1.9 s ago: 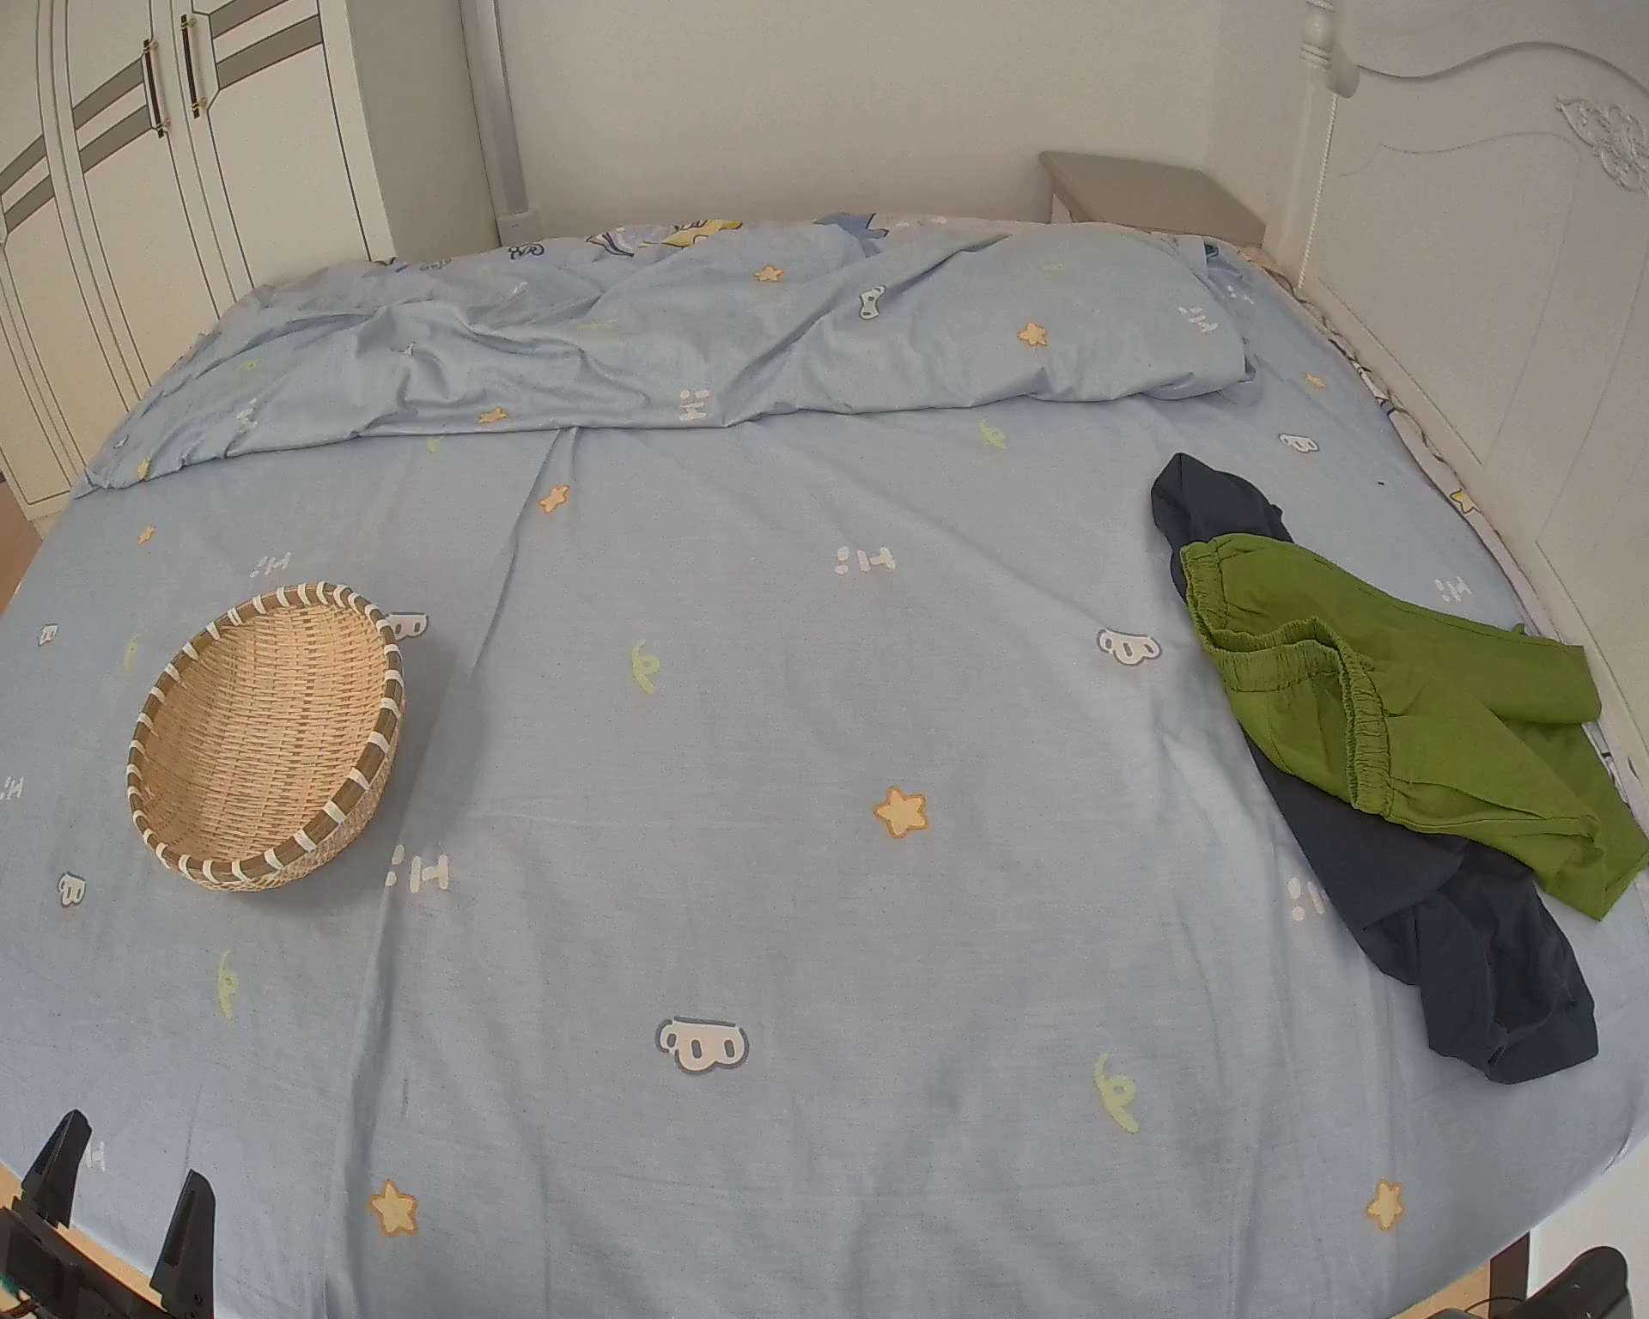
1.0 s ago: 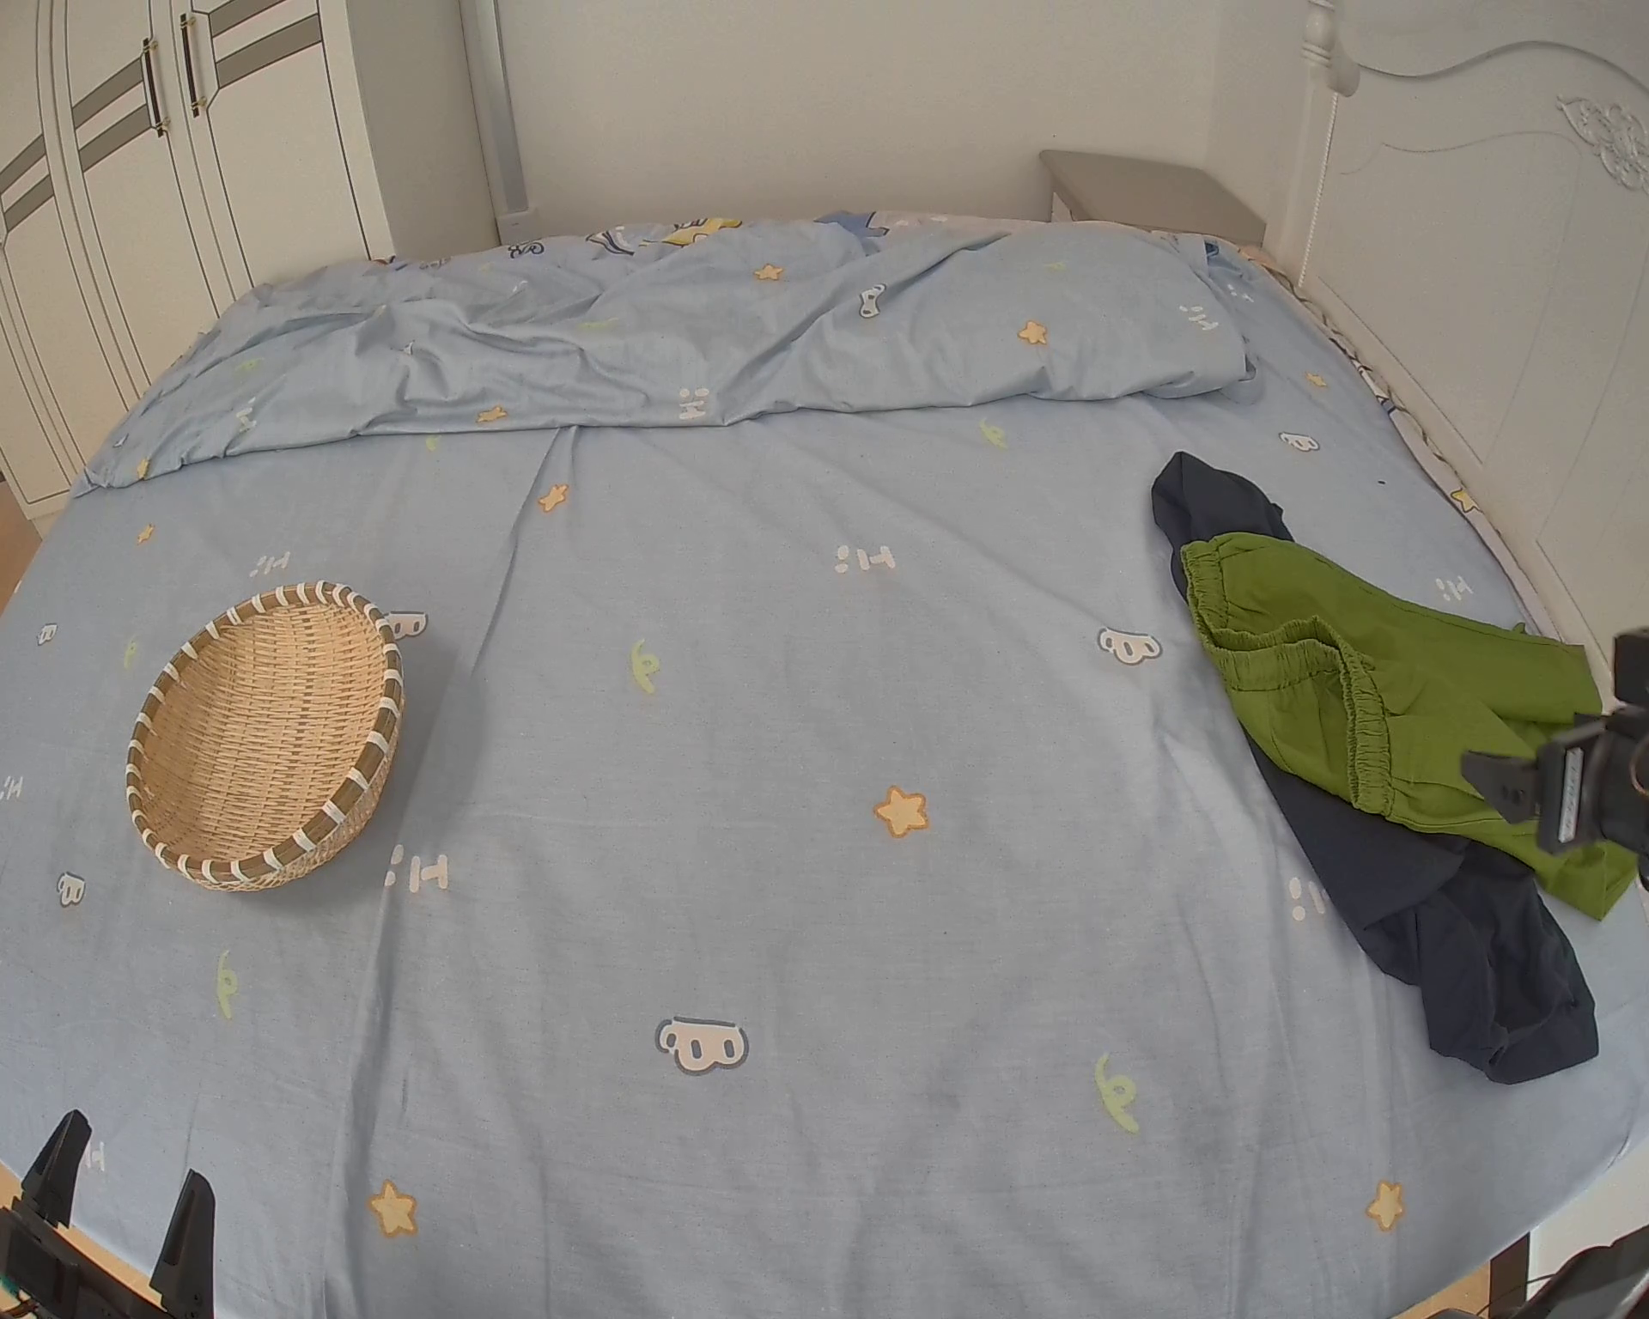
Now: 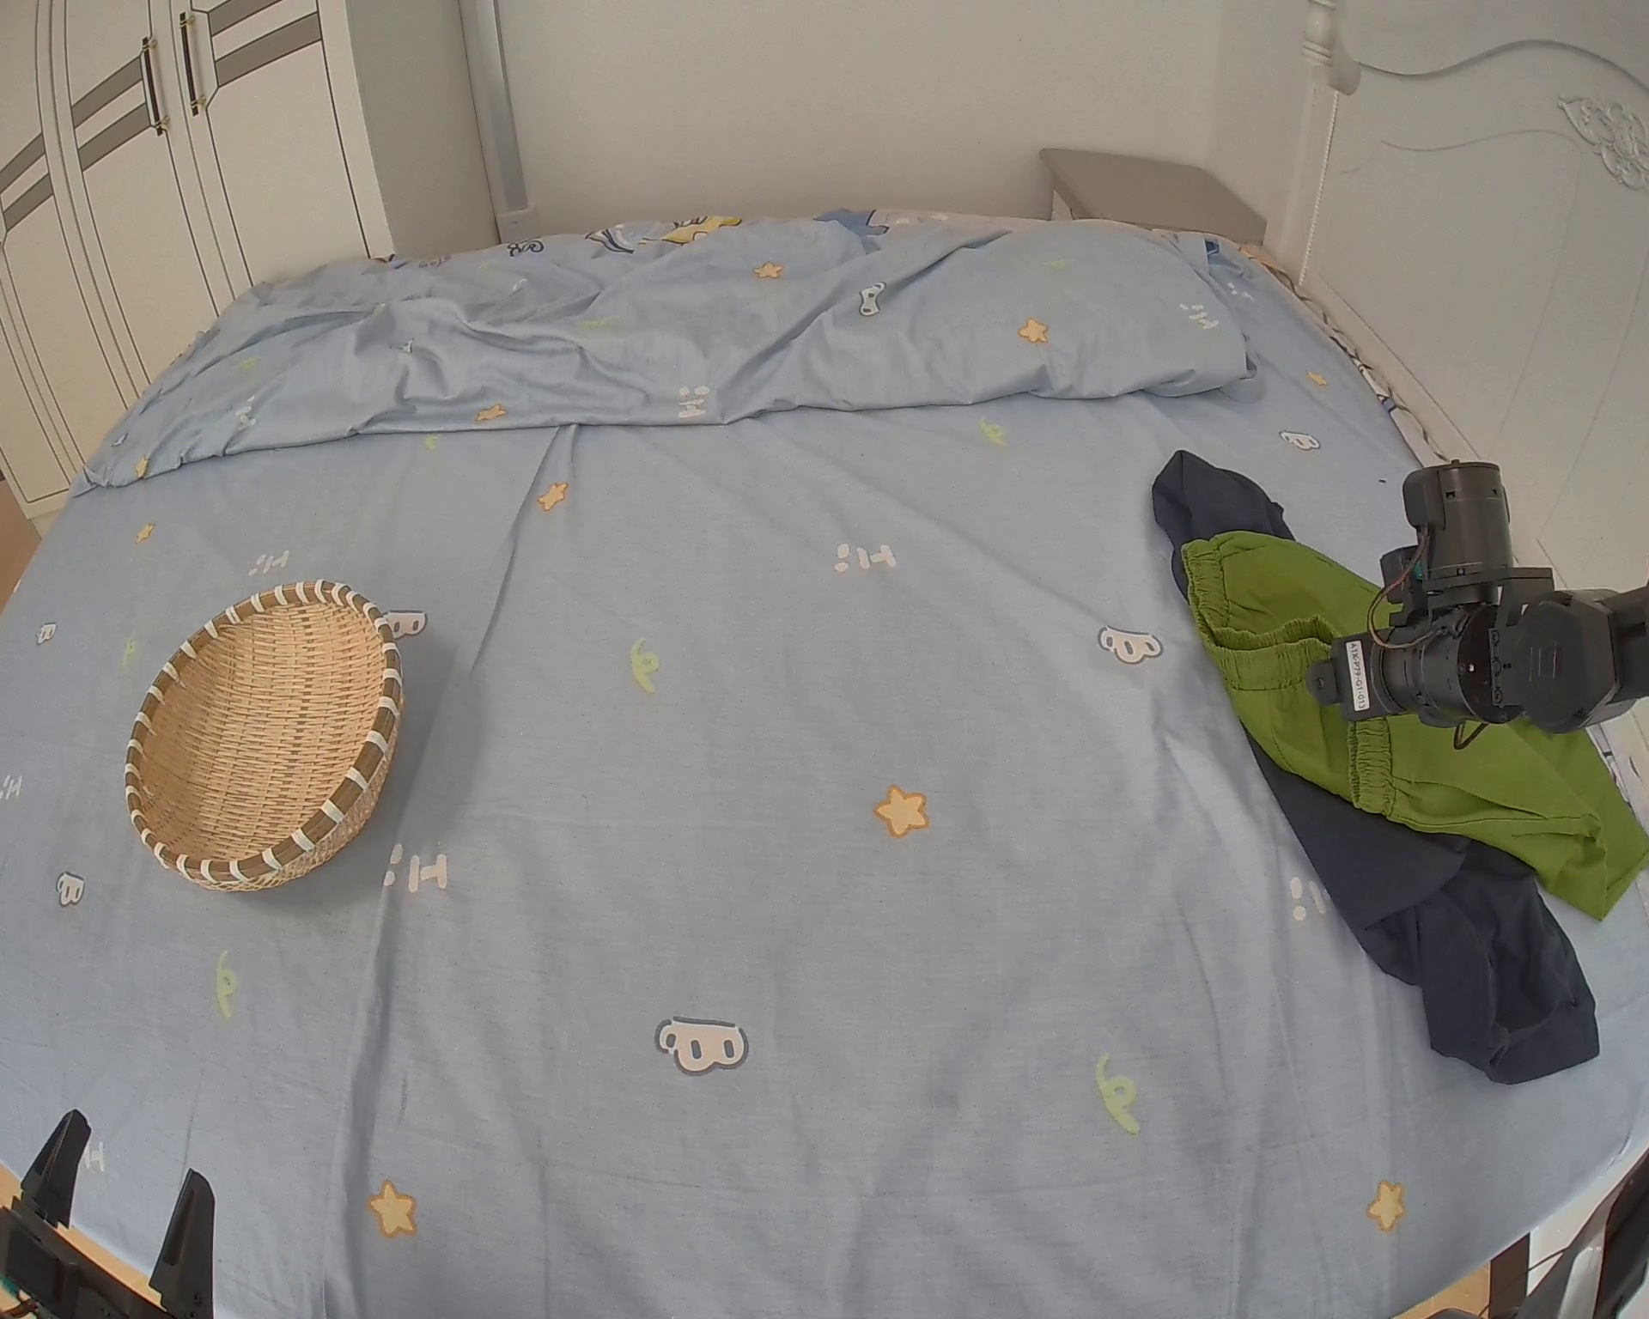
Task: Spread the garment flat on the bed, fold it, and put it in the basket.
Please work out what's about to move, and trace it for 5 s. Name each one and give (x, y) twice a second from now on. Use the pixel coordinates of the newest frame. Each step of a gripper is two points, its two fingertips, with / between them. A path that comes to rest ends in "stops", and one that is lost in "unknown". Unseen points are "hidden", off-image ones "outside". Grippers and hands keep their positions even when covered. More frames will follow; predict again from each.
green drawstring shorts: (1407, 711) (1407, 711) (1407, 711) (1407, 714) (1421, 731) (1212, 832) (1043, 927) (997, 969) stops
robot's left gripper: (75, 1106)/(190, 1169) (76, 1106)/(190, 1169) (76, 1106)/(190, 1170) (75, 1106)/(190, 1169) (76, 1106)/(190, 1169) (76, 1106)/(190, 1169) (76, 1106)/(190, 1169) (76, 1106)/(190, 1170) (75, 1104)/(195, 1174) (6, 1034)/(75, 1125) (332, 1073)/(348, 1180)
robot's right gripper: (1306, 680)/(1414, 652) (1307, 695)/(1414, 668) (1357, 681)/(1369, 678) (1350, 688)/(1361, 685) (1295, 642)/(1308, 641) (1029, 497)/(1049, 505) (625, 908)/(856, 877) (808, 748)/(1034, 765) (1322, 607)/(1389, 713) (1438, 664)/(1464, 752) (1409, 665)/(1434, 735)

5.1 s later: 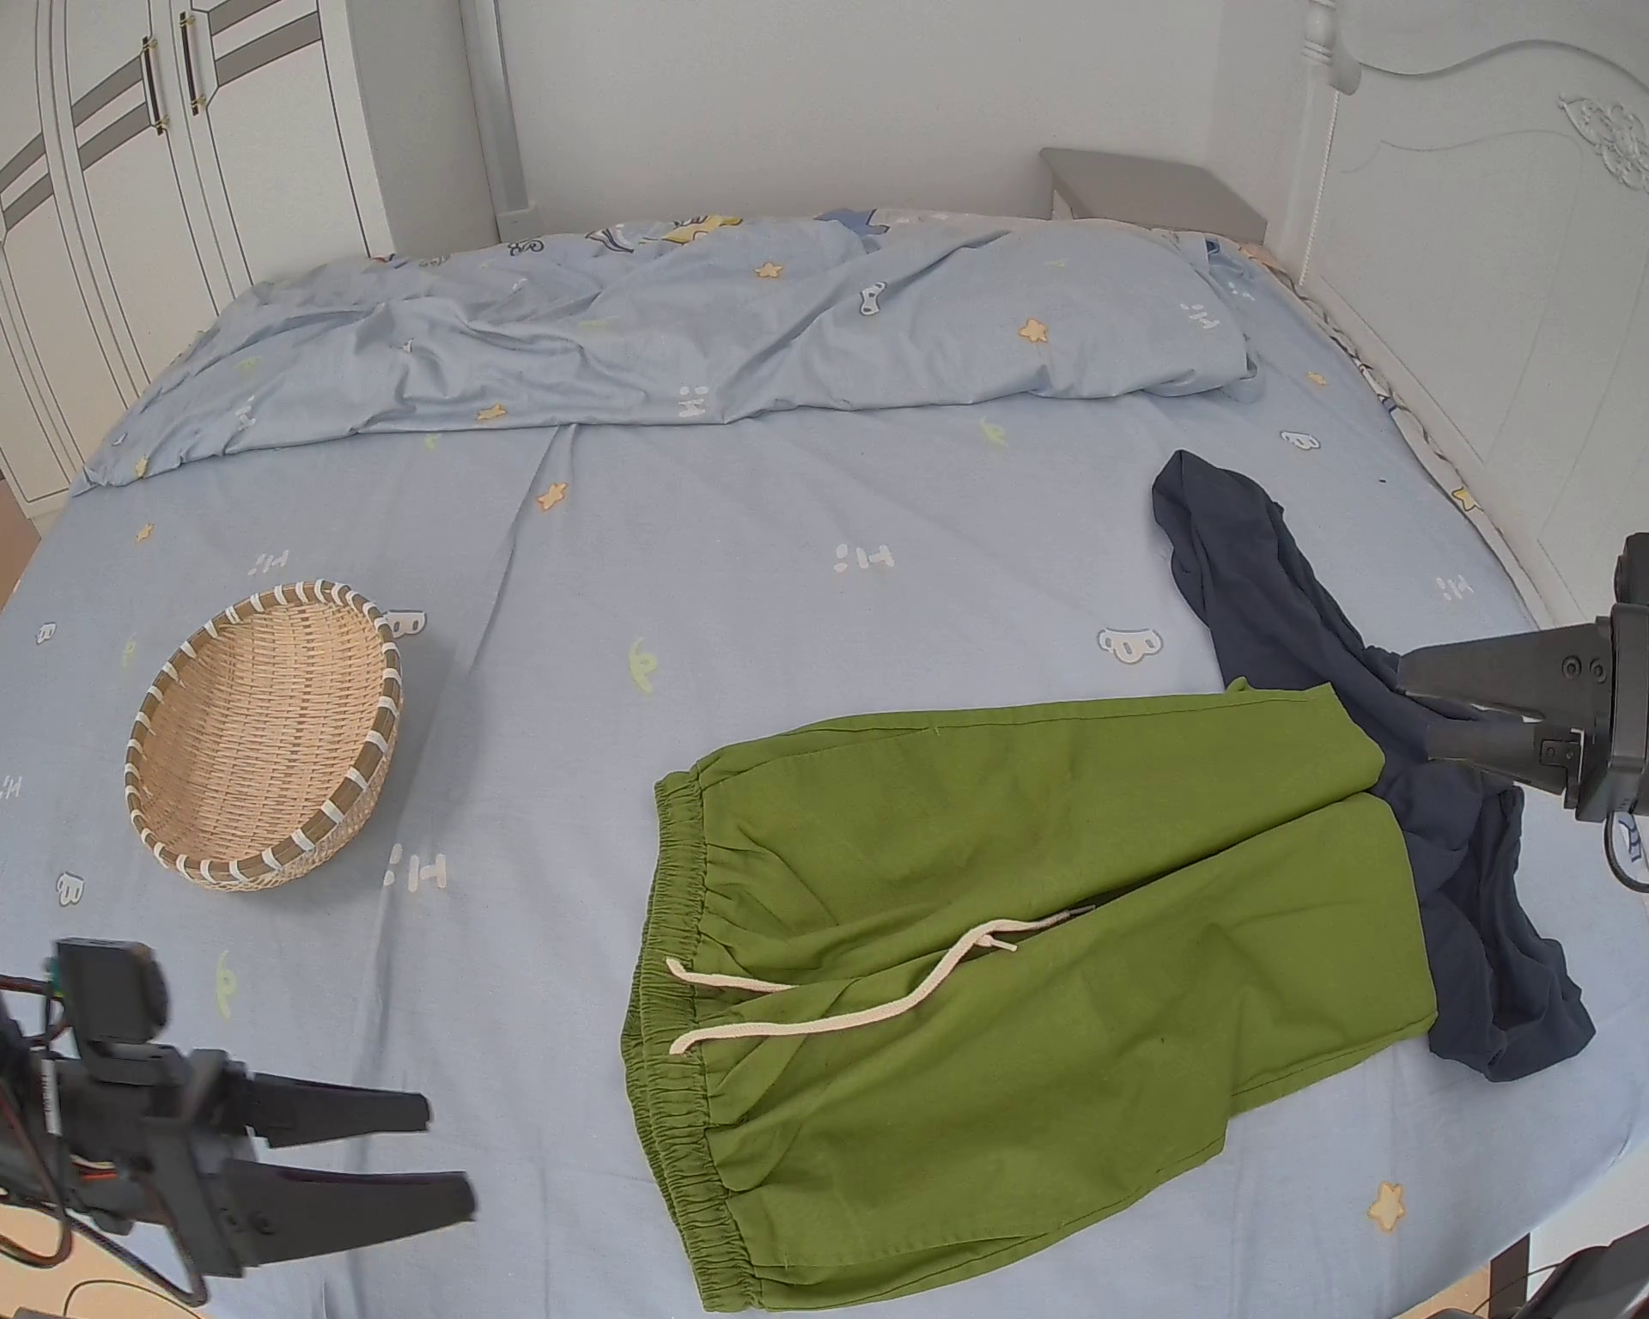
green drawstring shorts: (997, 969) (997, 969) (997, 969) (997, 968) (997, 966) (997, 966) (997, 968) (957, 985) (906, 1004) (863, 1021) (849, 1027)
robot's left gripper: (412, 1093)/(444, 1181) (606, 1283)/(680, 1312) (657, 1287)/(737, 1313) (678, 1247)/(764, 1270) (710, 1187)/(788, 1202) (695, 1207)/(767, 1217) (723, 1217)/(731, 1218) (618, 1194)/(624, 1190) (491, 1161)/(495, 1157) (413, 1186)/(418, 1183) (376, 1186)/(383, 1184)
robot's right gripper: (1398, 678)/(1423, 739) (1356, 746)/(1395, 774) (1329, 766)/(1382, 792) (1328, 763)/(1383, 791) (1327, 763)/(1382, 791) (1327, 761)/(1382, 791) (1329, 758)/(1384, 788) (1323, 787)/(1378, 814) (1335, 965)/(1381, 980) (1286, 1102)/(1345, 1100) (1241, 1188)/(1311, 1176)

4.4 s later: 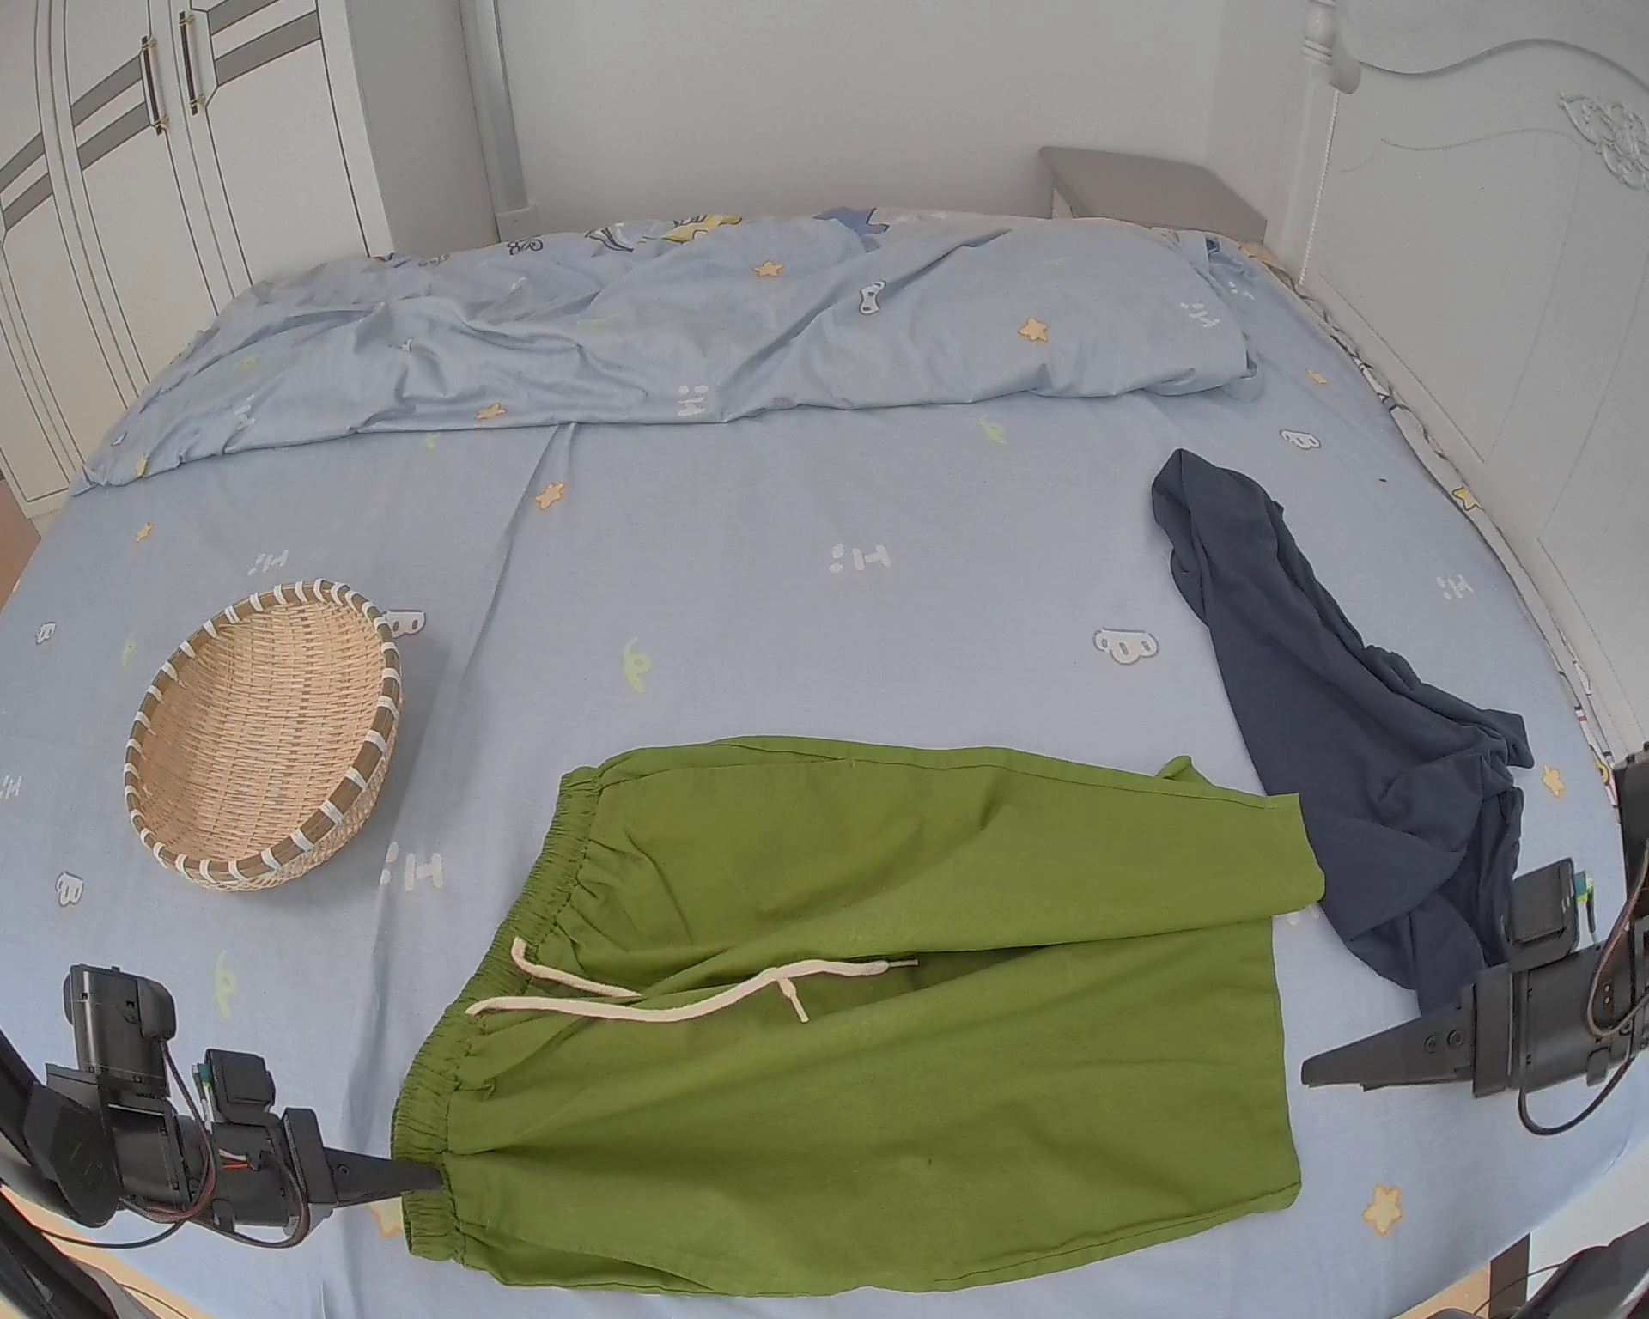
green drawstring shorts: (866, 1020) (852, 1026) (838, 1032) (824, 1038) stops
robot's left gripper: (423, 1169)/(428, 1165) (376, 1184)/(382, 1182) (359, 1189)/(402, 1175) (305, 1126)/(365, 1103) (280, 819)/(335, 775) (420, 747)/(486, 696) (481, 803)/(547, 760) (508, 820)/(574, 780) (544, 804)/(551, 800) (529, 797)/(536, 793) (531, 792)/(539, 788)
robot's right gripper: (1301, 1074)/(1357, 1075) (1244, 1181)/(1313, 1169) (1240, 1192)/(1311, 1180) (1252, 1150)/(1319, 1137) (1277, 907)/(1333, 905) (1231, 672)/(1296, 689) (1203, 689)/(1271, 704) (1181, 712)/(1251, 723) (1172, 720)/(1243, 731) (1213, 788)/(1283, 805) (1205, 808)/(1270, 832)

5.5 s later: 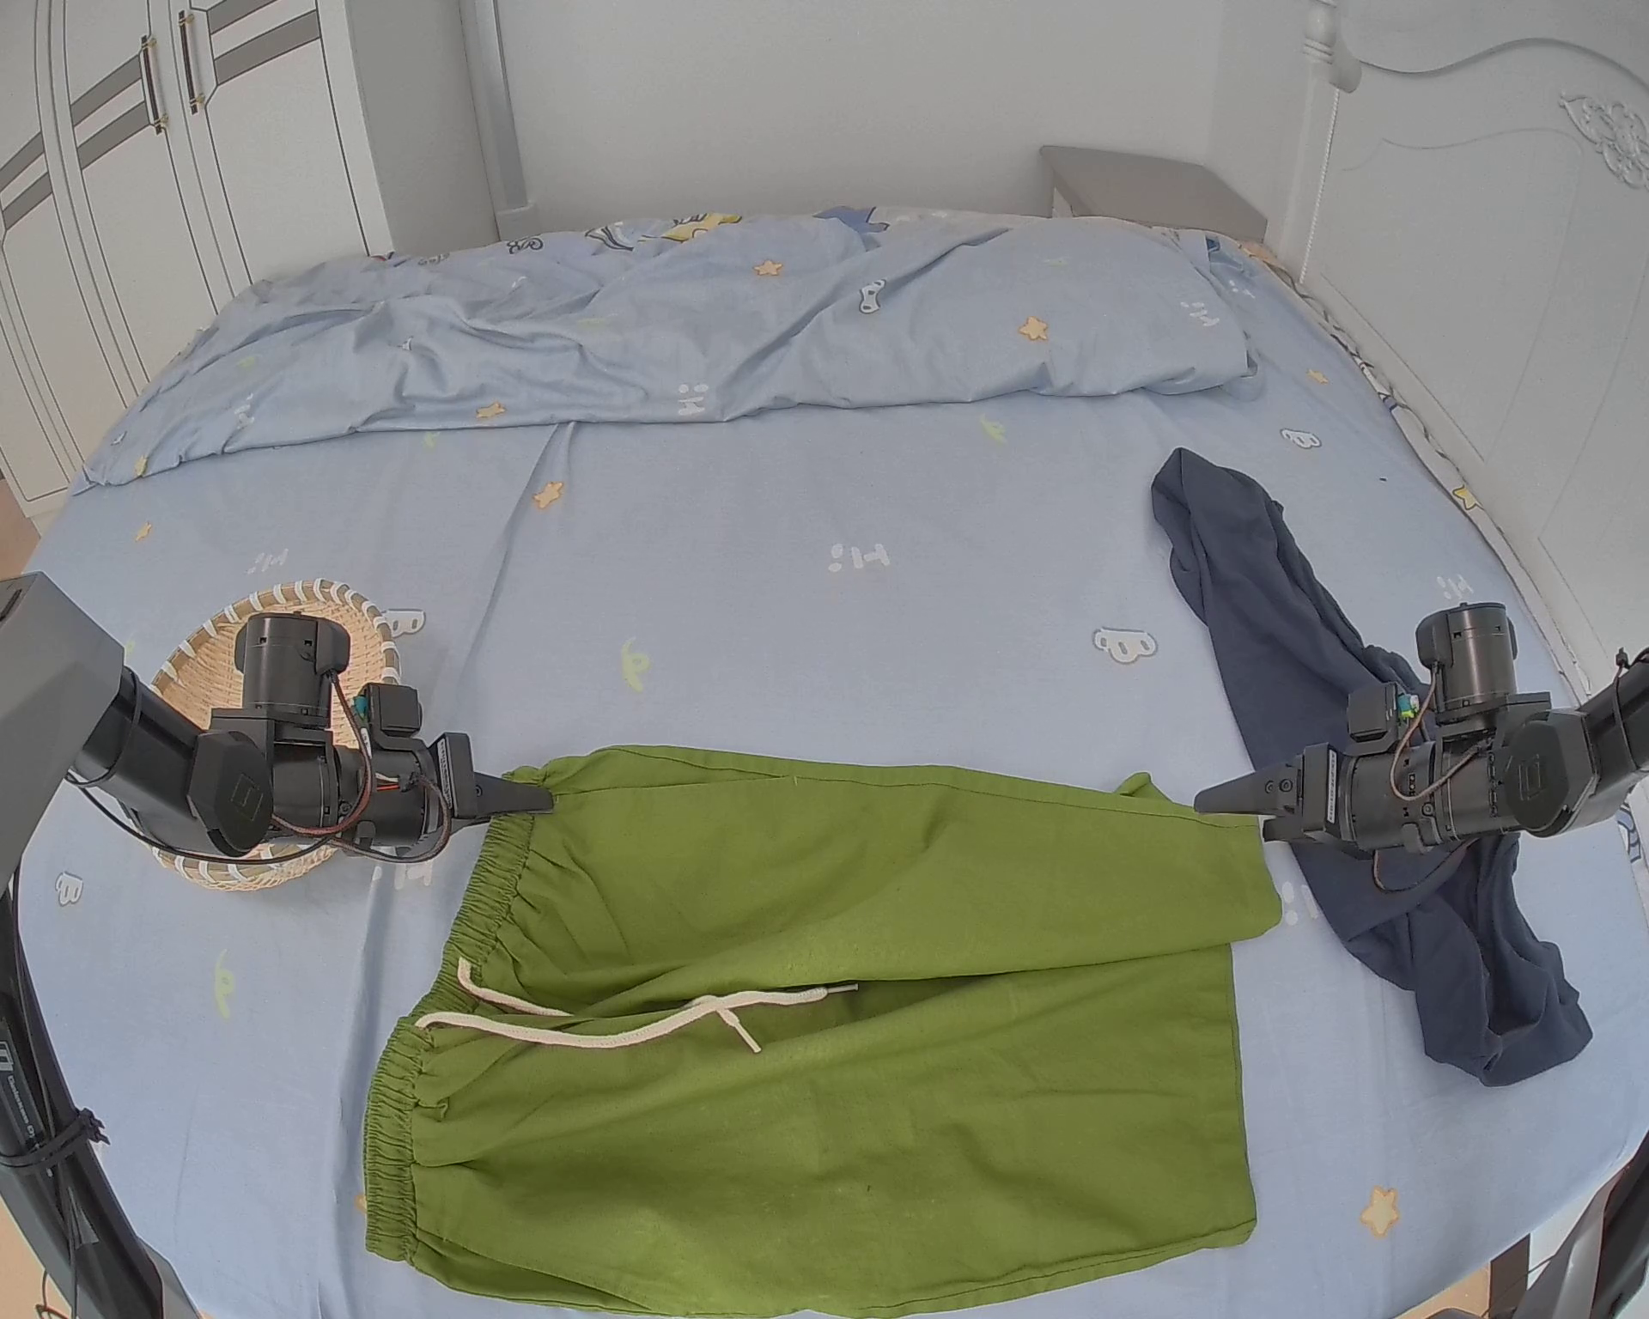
green drawstring shorts: (822, 1036) (822, 1036) (822, 1036) (820, 1019) (824, 961) (832, 930) (822, 915) (814, 915) (824, 925) stops
robot's left gripper: (533, 797)/(541, 792) (533, 800)/(540, 796) (533, 802)/(540, 797) (512, 765)/(519, 760) (484, 719)/(491, 714) (460, 687)/(467, 683) (445, 658)/(451, 654) stops
robot's right gripper: (1191, 806)/(1256, 831) (1177, 817)/(1241, 840) (1213, 830)/(1217, 831) (1229, 759)/(1233, 760) (1239, 578)/(1243, 580) (1271, 551)/(1274, 553) (1225, 535)/(1229, 537) (1183, 529)/(1187, 532) (1254, 593)/(1257, 596) (1303, 678)/(1306, 680) (1229, 633)/(1232, 635)

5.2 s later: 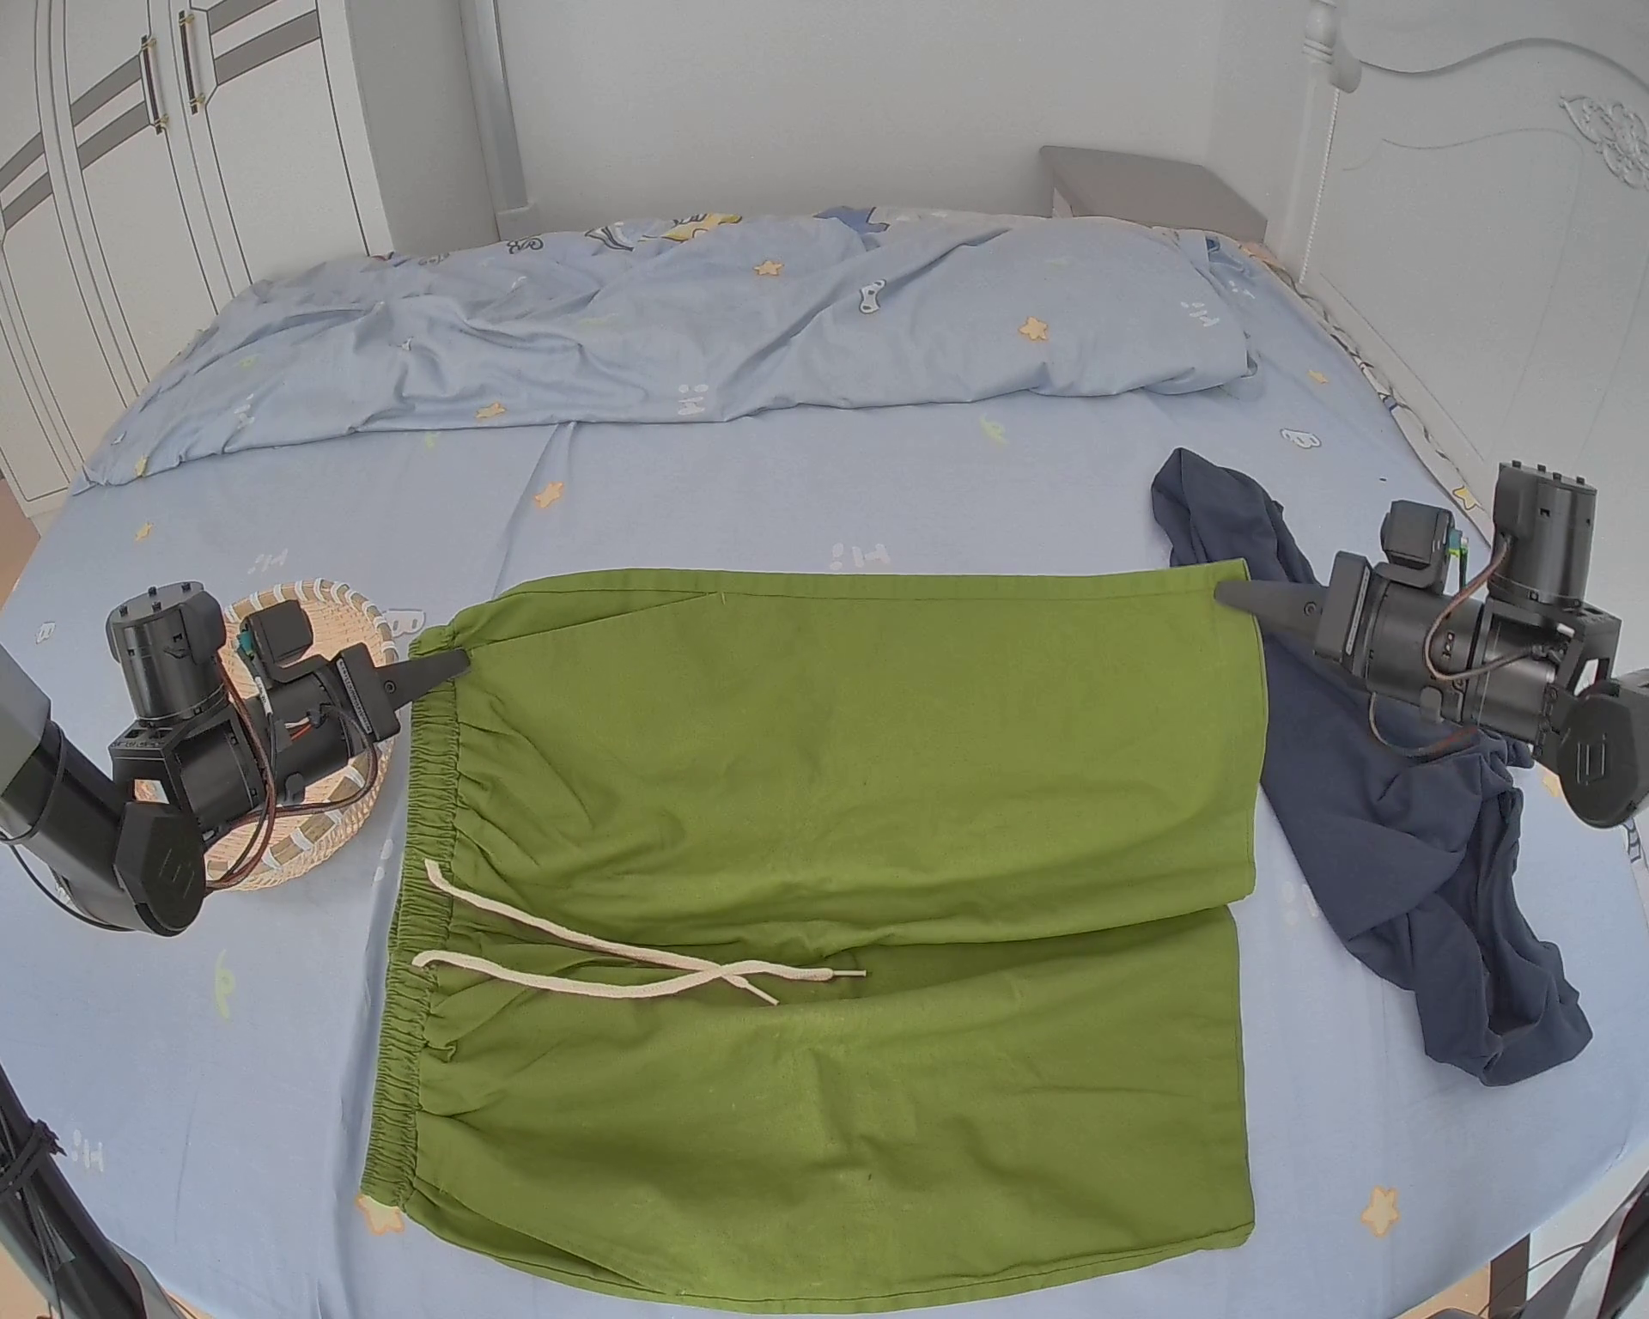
robot's left gripper: (446, 654)/(453, 650) (446, 652)/(452, 648) (443, 647)/(449, 644) (443, 642)/(450, 639) (431, 657)/(484, 630) (423, 612)/(487, 580) (408, 760)/(458, 701) (372, 1026)/(415, 964) (375, 1094)/(438, 1058) (397, 1120)/(457, 1085) (422, 1105)/(428, 1101)
robot's right gripper: (1210, 592)/(1214, 595) (1163, 507)/(1167, 510) (1127, 519)/(1131, 521) (1123, 533)/(1127, 535) (1085, 535)/(1151, 566) (1106, 532)/(1172, 567) (1184, 706)/(1250, 739) (1209, 939)/(1271, 940) (1198, 968)/(1260, 962) (1189, 982)/(1253, 975) (1184, 995)/(1249, 988)

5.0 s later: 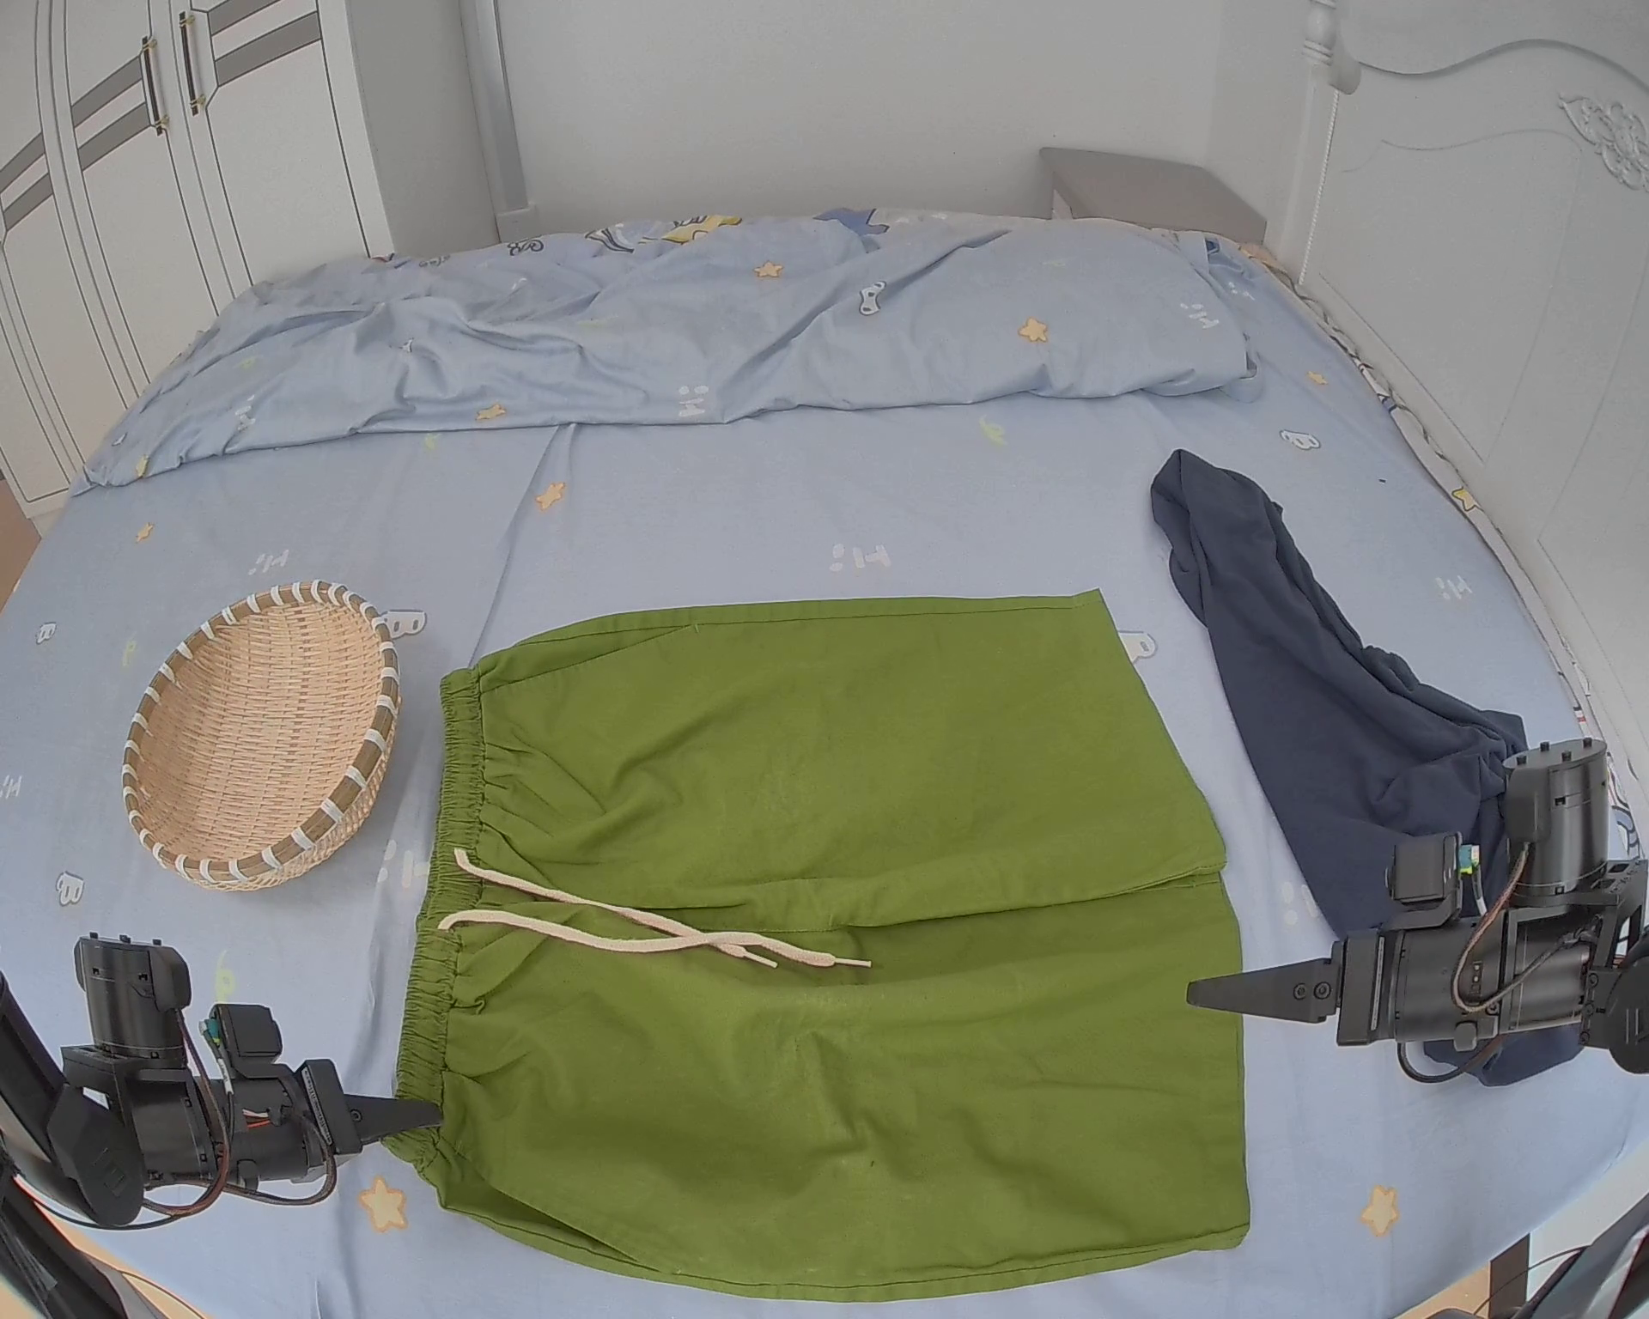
green drawstring shorts: (819, 943) (819, 943) (820, 943) (822, 943) (824, 943) (824, 939) (827, 869) (830, 783) (837, 765) (844, 746) (850, 732)
robot's left gripper: (422, 1105)/(428, 1101) (420, 1105)/(426, 1101) (423, 1107)/(429, 1103) (428, 1109)/(434, 1105) (427, 1110)/(434, 1106) (428, 1105)/(434, 1100) (435, 1000)/(439, 991) (413, 771)/(418, 759) (430, 686)/(435, 674) (434, 655)/(440, 643) (434, 686)/(440, 675)
robot's right gripper: (1184, 995)/(1249, 988) (1180, 1126)/(1246, 1105) (1172, 1215)/(1239, 1195) (1144, 1259)/(1205, 1237) (1191, 1230)/(1197, 1229) (1197, 1212)/(1201, 1211) (1210, 1052)/(1213, 1052) (1215, 742)/(1218, 744) (1195, 600)/(1198, 603) (1172, 551)/(1177, 555) (1126, 522)/(1130, 526)

